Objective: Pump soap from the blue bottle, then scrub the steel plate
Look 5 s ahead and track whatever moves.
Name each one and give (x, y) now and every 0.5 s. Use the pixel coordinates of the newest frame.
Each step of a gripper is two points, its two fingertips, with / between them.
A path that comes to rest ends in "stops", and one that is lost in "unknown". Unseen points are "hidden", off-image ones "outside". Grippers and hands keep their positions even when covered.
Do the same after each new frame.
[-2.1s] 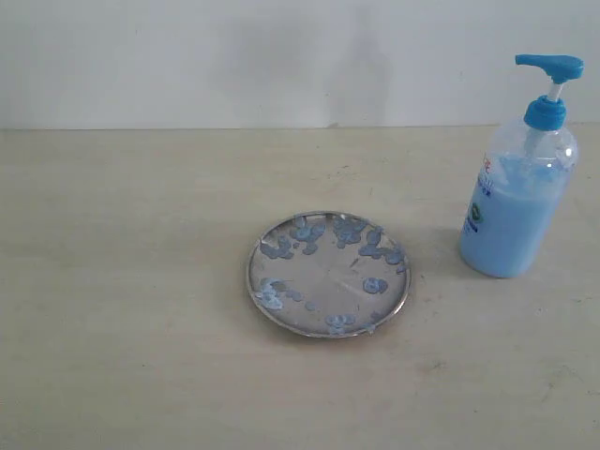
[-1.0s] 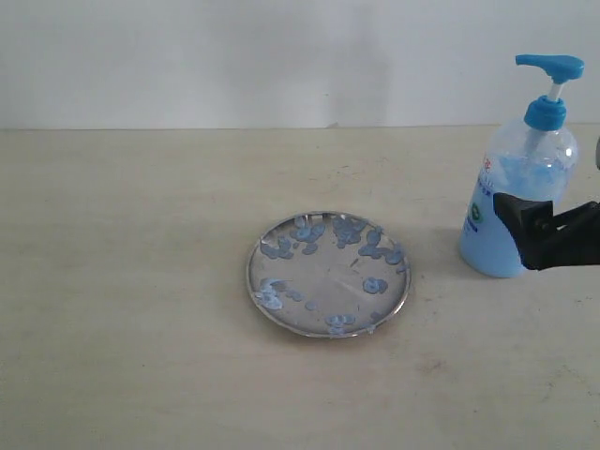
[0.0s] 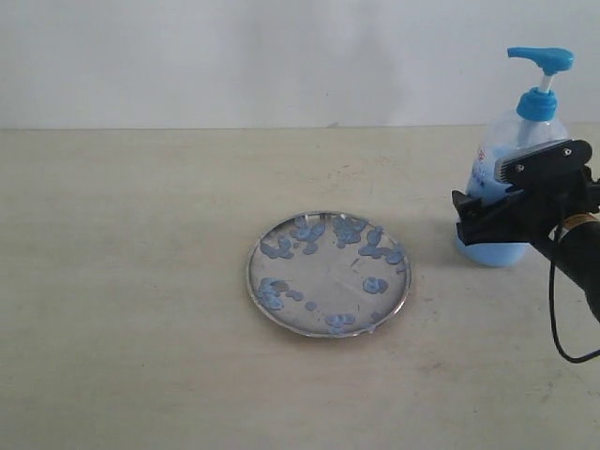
blue soap pump bottle: (514, 175) (510, 164) (467, 171) (455, 173) (446, 174) (447, 174) (448, 174) (448, 174) (451, 174) (448, 171) (456, 170)
robot's left gripper: outside outside outside outside outside outside (453, 35)/(457, 37) (466, 14)/(470, 17) (475, 63)/(478, 65) (483, 93)/(486, 94) (476, 52)/(479, 54)
robot's right gripper: (458, 194)/(532, 170) (463, 179)/(522, 161) (420, 194)/(469, 169) (412, 203)/(457, 169) (405, 209)/(447, 170) (405, 210)/(447, 172) (405, 210)/(447, 172) (405, 211)/(447, 173) (406, 211)/(449, 174) (409, 211)/(452, 175) (404, 213)/(446, 176)

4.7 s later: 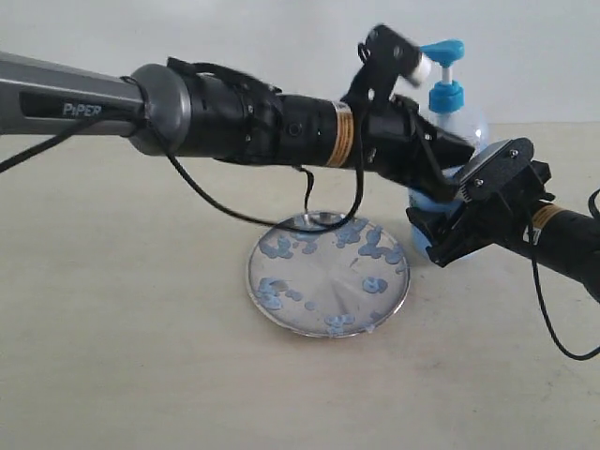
blue soap pump bottle: (447, 170) (462, 170) (476, 170) stops
robot's left gripper: (469, 149)/(471, 151) (505, 3)/(508, 5) (371, 34)/(374, 36) (77, 43)/(82, 44) outside outside outside outside (90, 40)/(95, 41) (372, 391)/(375, 393) (333, 255)/(335, 258)
robot's right gripper: (409, 212)/(452, 176) (405, 214)/(447, 178) (427, 201)/(480, 178) (421, 178)/(491, 147) (510, 120)/outside outside outside outside outside stops

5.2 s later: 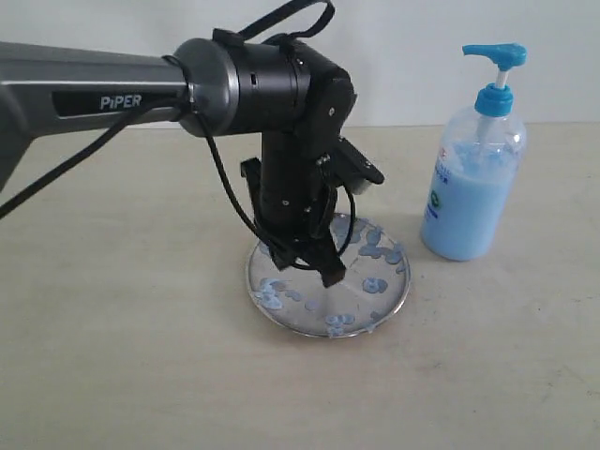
robot's left gripper: (291, 264)/(293, 267) (359, 291)/(361, 294) (317, 264)/(317, 267) (298, 254)/(299, 257) (317, 183)/(319, 186) (386, 171)/(389, 173) (125, 92)/(129, 94) outside outside outside outside

